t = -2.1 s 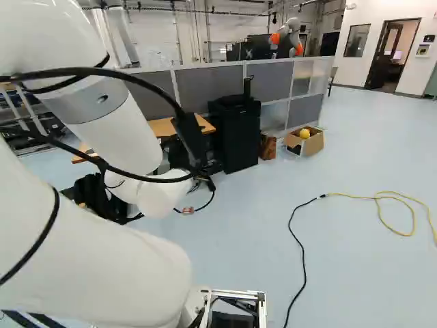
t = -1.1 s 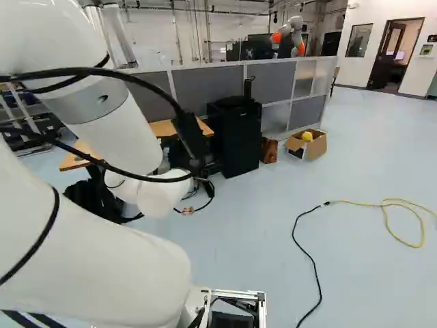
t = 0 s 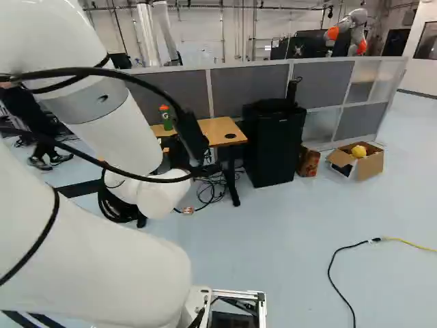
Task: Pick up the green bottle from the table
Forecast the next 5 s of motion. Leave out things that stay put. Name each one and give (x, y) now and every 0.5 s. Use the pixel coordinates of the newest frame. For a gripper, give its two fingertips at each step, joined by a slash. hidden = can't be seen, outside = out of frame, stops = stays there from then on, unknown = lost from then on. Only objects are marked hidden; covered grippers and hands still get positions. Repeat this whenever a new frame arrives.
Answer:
green bottle with orange cap: (166, 118) (184, 117) (199, 118) (202, 121) (207, 124) (214, 128) (220, 132) (224, 136) (223, 141) stops
robot's right gripper: (189, 162)/(219, 163) (189, 162)/(219, 163) (189, 162)/(219, 163) (189, 162)/(219, 163) (189, 162)/(219, 163) (189, 162)/(219, 163) (189, 162)/(219, 163) (189, 162)/(219, 163) (190, 160)/(220, 161) (193, 155)/(221, 155) (196, 153)/(223, 153)

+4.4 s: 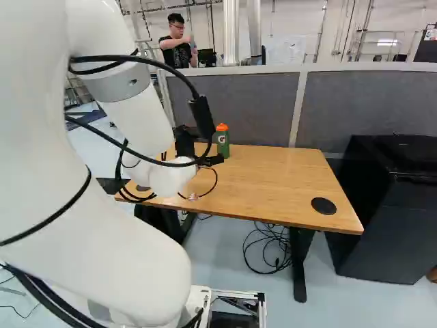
robot's right gripper: (192, 156)/(221, 156) (195, 153)/(222, 153) (199, 148)/(224, 148) (203, 142)/(227, 142) (209, 138)/(232, 139) (215, 135)/(237, 136) (222, 133)/(232, 133) (222, 130)/(232, 130) (220, 126)/(231, 127) (218, 127)/(229, 127) (215, 128)/(227, 129)

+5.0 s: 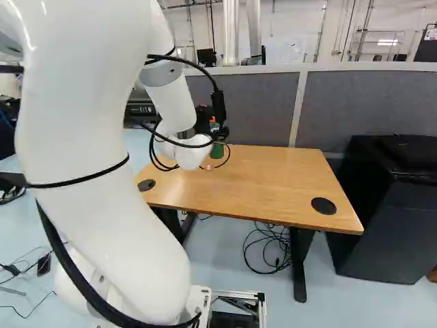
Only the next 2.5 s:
green bottle with orange cap: (216, 138) (213, 139) (210, 139) (206, 146) (201, 159) (198, 168)
robot's right gripper: (215, 128)/(227, 129) (211, 128)/(224, 128) (210, 128)/(223, 129) (206, 137)/(220, 138) (201, 152)/(215, 152) (198, 160)/(212, 161)

